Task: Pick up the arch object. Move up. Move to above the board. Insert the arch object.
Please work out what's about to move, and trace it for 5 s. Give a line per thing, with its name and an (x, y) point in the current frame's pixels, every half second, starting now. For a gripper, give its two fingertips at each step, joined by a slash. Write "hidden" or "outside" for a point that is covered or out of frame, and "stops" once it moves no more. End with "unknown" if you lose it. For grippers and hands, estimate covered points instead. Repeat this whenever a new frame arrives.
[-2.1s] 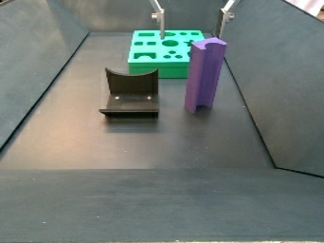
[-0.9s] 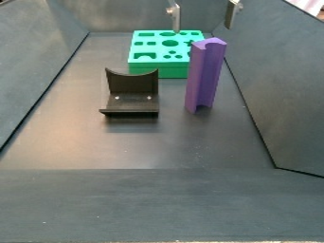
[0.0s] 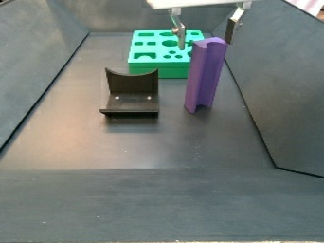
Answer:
purple arch block: (206, 74) (208, 75) (208, 76) (208, 76) (208, 76) (208, 76) (210, 76) (210, 76) (209, 77) (208, 71) (208, 54)
gripper: (184, 47)/(225, 42) (184, 45)/(223, 39) (191, 29)/(228, 22) (199, 28)/(230, 17) (191, 41)/(216, 28) (205, 59)/(221, 43) (209, 72)/(222, 55) (215, 72)/(220, 64) (214, 74)/(220, 65) (213, 74)/(219, 65) (217, 52)/(224, 44)

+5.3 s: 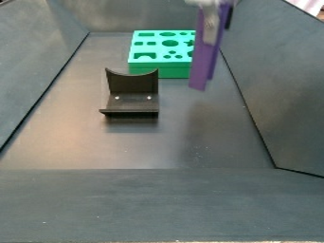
purple arch block: (208, 45) (198, 24) (188, 4) (181, 0) hidden hidden hidden (173, 0) (161, 1) (150, 1) (142, 5)
gripper: (213, 38)/(220, 31) outside outside outside outside outside outside outside outside outside outside

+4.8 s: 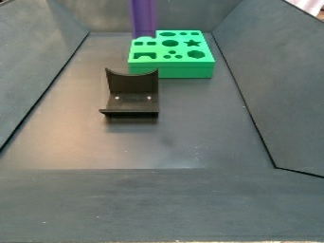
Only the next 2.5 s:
purple arch block: (143, 2) (141, 10) (139, 18) (140, 24) (145, 31) (147, 39)
gripper: outside (125, 1)/(142, 1) (127, 14)/(143, 15) (131, 14)/(147, 15) (139, 22)/(154, 22) (139, 33)/(153, 34)

